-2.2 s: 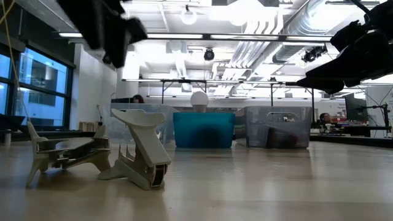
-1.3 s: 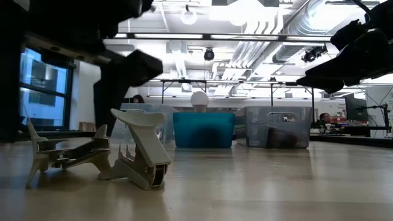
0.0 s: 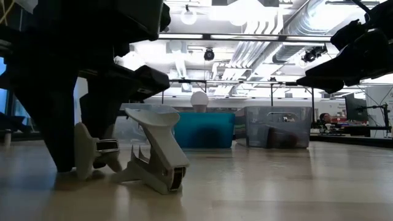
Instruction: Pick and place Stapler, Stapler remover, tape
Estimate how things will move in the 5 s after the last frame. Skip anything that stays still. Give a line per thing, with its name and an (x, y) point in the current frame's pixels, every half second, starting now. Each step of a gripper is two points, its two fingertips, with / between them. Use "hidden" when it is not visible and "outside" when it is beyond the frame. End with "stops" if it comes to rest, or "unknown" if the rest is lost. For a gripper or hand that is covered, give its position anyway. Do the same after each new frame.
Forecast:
beige staple remover: (95, 151) (84, 146) (105, 127) (125, 109) (146, 90) (138, 118) (137, 128) (140, 133) stops
robot's left gripper: (94, 166)/(72, 168) (80, 159)/(64, 161) (108, 120)/(99, 122) (138, 87)/(135, 88) (143, 94)/(144, 95) (136, 113)/(140, 113) (134, 116)/(141, 115) (132, 117)/(144, 115) (144, 99)/(155, 96) (160, 66)/(164, 57) (162, 39)/(160, 23)

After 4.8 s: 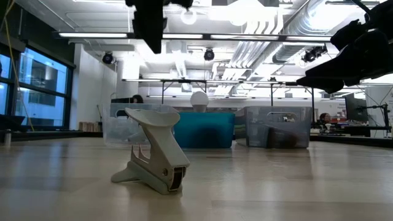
beige staple remover: (154, 151) (154, 151) (154, 151) (154, 151) (154, 151) (148, 152) (141, 154) (146, 152) (159, 138) (164, 109) (172, 83)
robot's left gripper: (156, 54)/(157, 42) (172, 25)/(164, 9) (194, 32)/(181, 14) (212, 60)/(141, 42) (223, 135)/(146, 161) (203, 165)/(129, 194) (178, 175)/(143, 189) (180, 175)/(147, 189) (197, 148)/(172, 160) (180, 119)/(164, 125) (187, 91)/(179, 92)
robot's right gripper: (305, 76)/(296, 83) (305, 76)/(296, 83) (305, 76)/(296, 83) (305, 81)/(296, 88) (305, 84)/(296, 90) stops

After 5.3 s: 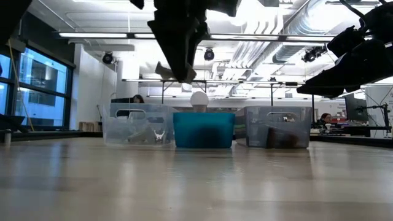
beige staple remover: (176, 69) (176, 76) (164, 74) (157, 89) (151, 108) (146, 127) (147, 134) stops
robot's left gripper: (185, 81)/(180, 81) (180, 81)/(179, 83) (167, 79)/(169, 80) (145, 98)/(150, 101) (139, 115)/(148, 117) (138, 118)/(148, 121) (137, 114)/(152, 119) (175, 80)/(187, 80) (205, 24)/(217, 15) (205, 8)/outside (155, 47)/(155, 34)

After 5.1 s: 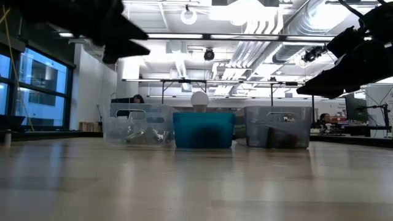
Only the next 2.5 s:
robot's left gripper: (151, 50)/(149, 36) (121, 79)/(116, 66) (118, 55)/(110, 41) (103, 53)/(93, 42) (103, 57)/(93, 48) (103, 56)/(93, 47)

